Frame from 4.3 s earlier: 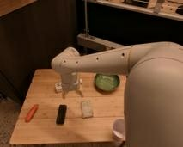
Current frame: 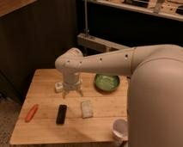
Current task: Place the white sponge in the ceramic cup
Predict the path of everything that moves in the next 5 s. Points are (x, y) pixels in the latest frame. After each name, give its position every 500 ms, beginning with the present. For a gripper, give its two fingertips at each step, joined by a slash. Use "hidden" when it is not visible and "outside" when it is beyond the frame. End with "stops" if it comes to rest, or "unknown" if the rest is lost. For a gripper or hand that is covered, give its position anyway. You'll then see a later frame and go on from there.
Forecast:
robot's right gripper: (64, 96)/(82, 94) (64, 96)/(82, 94) (64, 97)/(82, 94) (69, 99)/(86, 97) (71, 102)/(86, 99) (75, 103)/(89, 100) (75, 104)/(94, 101) (73, 105)/(92, 102) (73, 106)/(91, 103) stops

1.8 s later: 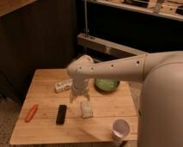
white sponge: (87, 109) (87, 109) (87, 109) (87, 109) (87, 109) (87, 109) (87, 109) (87, 109) (87, 109) (90, 109) (93, 109)
robot's right gripper: (71, 100)/(87, 97) (75, 102)/(86, 100) (74, 103)/(94, 100) (74, 106)/(93, 103) (73, 105)/(92, 101) (72, 106)/(91, 102) (72, 107)/(90, 104) (72, 107)/(91, 104) (72, 108)/(90, 104) (72, 108)/(90, 104) (74, 107)/(92, 105)

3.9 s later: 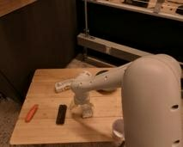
white sponge: (87, 109) (90, 109) (92, 109) (95, 110) (97, 110) (100, 110) (103, 110) (105, 110) (108, 110) (110, 110) (113, 110)
robot's right gripper: (72, 107)/(90, 104) (72, 108)/(90, 104) (74, 107)/(92, 105) (76, 107)/(90, 105) (79, 107)/(88, 105) (82, 102)/(83, 101) (84, 97)/(85, 97) (90, 96)/(91, 96) (99, 98)/(101, 98) (107, 101)/(108, 101) (111, 103)/(112, 103)

